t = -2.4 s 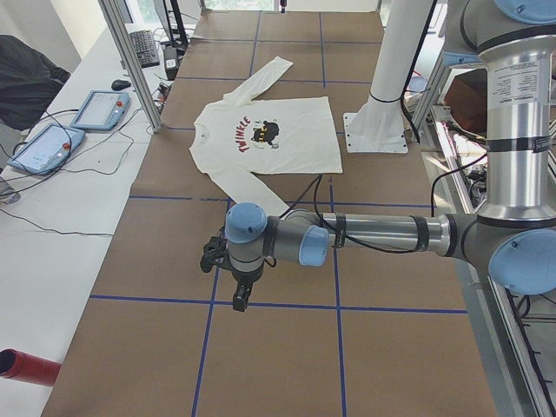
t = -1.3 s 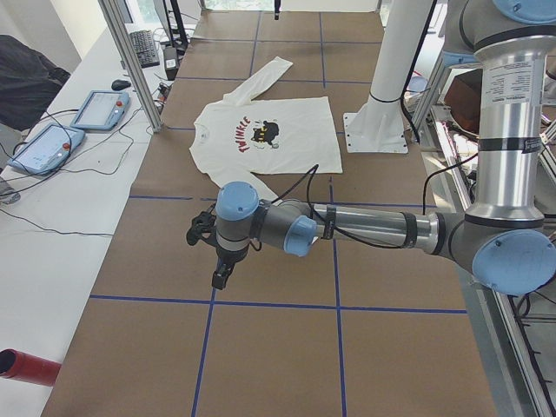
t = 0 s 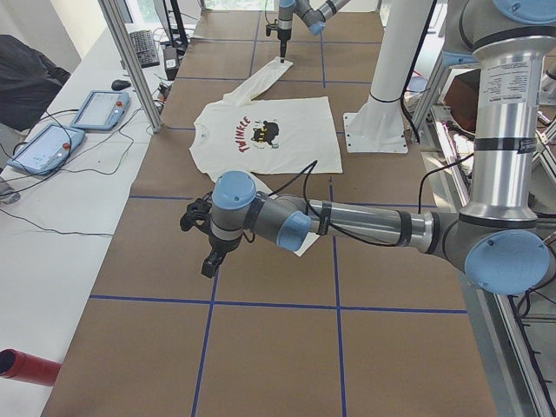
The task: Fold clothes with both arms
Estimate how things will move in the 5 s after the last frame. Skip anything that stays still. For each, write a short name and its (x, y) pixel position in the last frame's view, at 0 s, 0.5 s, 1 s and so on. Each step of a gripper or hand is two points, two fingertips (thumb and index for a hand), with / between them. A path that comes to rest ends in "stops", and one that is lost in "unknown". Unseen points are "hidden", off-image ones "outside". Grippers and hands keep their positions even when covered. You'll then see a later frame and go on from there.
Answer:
robot's right gripper: (283, 64)/(284, 57) (283, 65)/(284, 58) (284, 65)/(284, 59) (283, 63)/(283, 62) (281, 63)/(281, 63) (261, 69)/(261, 69) (234, 78)/(234, 78) (222, 114)/(222, 114) (225, 137)/(225, 137) (226, 141)/(226, 141) (228, 145)/(228, 141)

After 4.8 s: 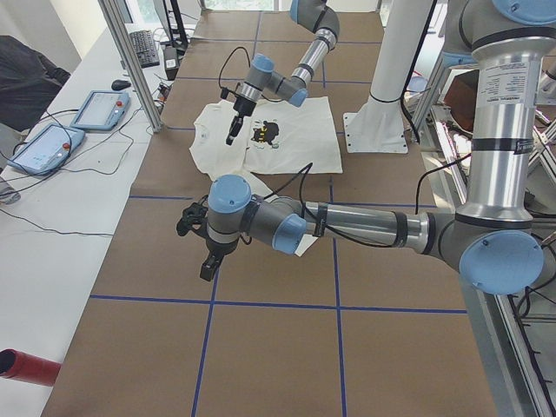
robot's left gripper: (210, 275)/(226, 250) (207, 277)/(220, 250) (229, 255)/(233, 230) (268, 237)/(263, 214) (301, 239)/(291, 219) (312, 246)/(301, 227) (314, 250)/(304, 231) (314, 250)/(305, 233) (313, 248)/(305, 235) (309, 243)/(307, 239) (307, 231)/(307, 230)
robot's right gripper: (228, 144)/(228, 142) (228, 142)/(230, 136) (229, 112)/(233, 103) (245, 76)/(245, 66) (256, 60)/(256, 52) stops

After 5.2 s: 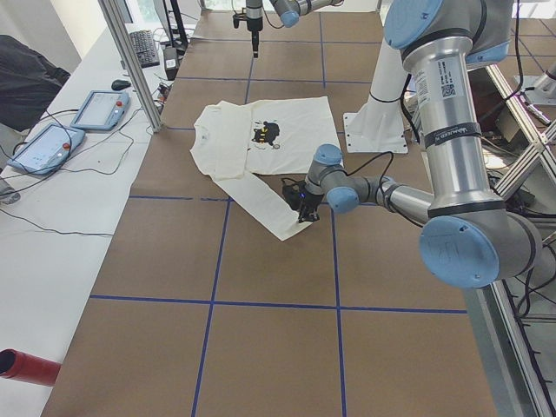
white long-sleeve printed shirt: (262, 148) (262, 145) (262, 142) stops
small green tool: hidden hidden hidden hidden hidden hidden hidden hidden (2, 53) (44, 63) (86, 73)
robot's left gripper: (301, 222)/(300, 222) (258, 185)/(258, 184) (237, 135)/(236, 135) (226, 92)/(226, 92) (226, 80)/(226, 80) (236, 84)/(235, 83) (245, 96)/(242, 83) (244, 106)/(241, 89) (251, 124)/(252, 108) (264, 135)/(267, 117) (267, 135)/(270, 117)
robot's right gripper: (257, 58)/(257, 50) (262, 53)/(262, 45) (267, 49)/(267, 41) (268, 48)/(269, 40) (268, 48)/(269, 40) (268, 48)/(268, 40) (267, 48)/(268, 40) (267, 50)/(268, 42) (275, 65)/(276, 58) (297, 83)/(298, 75) (319, 99)/(319, 90)

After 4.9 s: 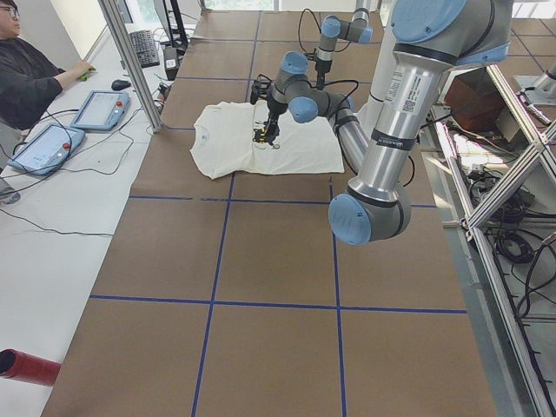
hand on the left: outside outside (58, 73)/(64, 78) (61, 77)/(66, 83) (64, 81)/(68, 87) stops
hand on the right: (87, 70)/(93, 67) (89, 70)/(96, 67) (89, 71)/(95, 69) (80, 74)/(86, 76) (72, 78)/(77, 83) (68, 80)/(72, 86) stops
robot's left gripper: (267, 136)/(270, 117) (267, 134)/(271, 116) (266, 134)/(270, 116) (265, 134)/(269, 116) (265, 136)/(268, 117) (285, 149)/(282, 131) (324, 165)/(314, 150) (346, 170)/(335, 158) (346, 174)/(336, 162) (345, 175)/(336, 166) (343, 172)/(338, 166)
robot's right gripper: (318, 98)/(318, 89) (324, 102)/(324, 93) (325, 104)/(325, 96) (326, 102)/(326, 100) (326, 100)/(326, 100) (321, 97)/(321, 96) (318, 93)/(318, 93) (317, 92)/(317, 92) stops

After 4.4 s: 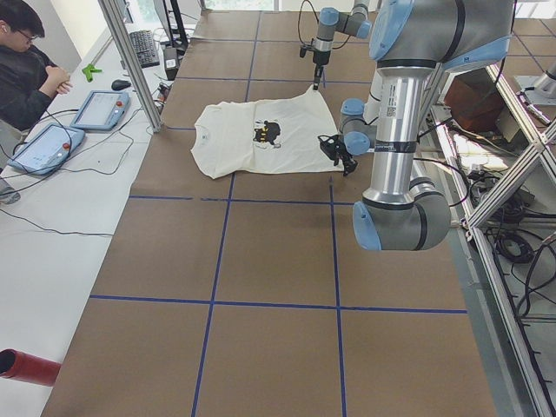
white long-sleeve printed shirt: (265, 136) (265, 136) (265, 136) (265, 136) (266, 135) (276, 131) (279, 131) (278, 133) (276, 135) (271, 135) (266, 135)
robot's left gripper: (345, 175)/(336, 165) (344, 173)/(337, 166) (342, 171)/(339, 167) (341, 170)/(340, 169) (343, 159)/(342, 159) (346, 142)/(346, 141) (357, 125)/(357, 124) (355, 122)/(354, 121) (329, 127)/(328, 126) (302, 136)/(302, 135) (282, 139)/(282, 139)
robot's right gripper: (315, 91)/(315, 91) (314, 90)/(314, 90) (314, 90)/(314, 90) (314, 90)/(314, 90) (315, 89)/(315, 88) (326, 79)/(326, 79) (348, 73)/(348, 73) (340, 73)/(341, 73) (316, 76)/(316, 76) (289, 79)/(289, 78) (271, 80)/(271, 80)

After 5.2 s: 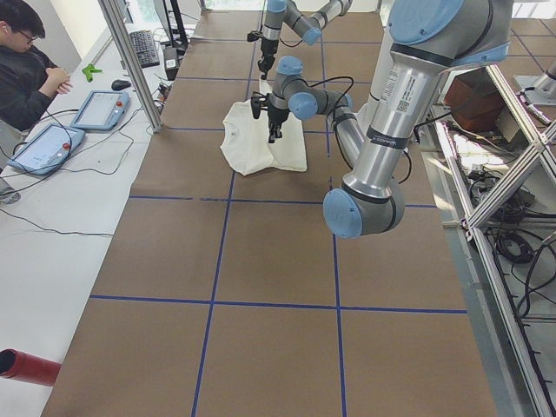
robot's left gripper: (272, 143)/(271, 142) (253, 157)/(253, 156) (247, 162)/(247, 161) (241, 160)/(241, 160) (239, 163)/(239, 162) (238, 163)/(238, 162) (238, 162)/(238, 161) (239, 160)/(237, 151) (241, 154)/(238, 138) stops
robot's right gripper: (264, 80)/(265, 80) (253, 85)/(253, 85) (246, 86)/(246, 86) (243, 89)/(243, 89) (241, 91)/(241, 91) (239, 92)/(240, 92) (240, 94)/(240, 93) (239, 95)/(242, 93) (250, 94)/(257, 89) (279, 95)/(285, 90) (285, 100)/(290, 94)

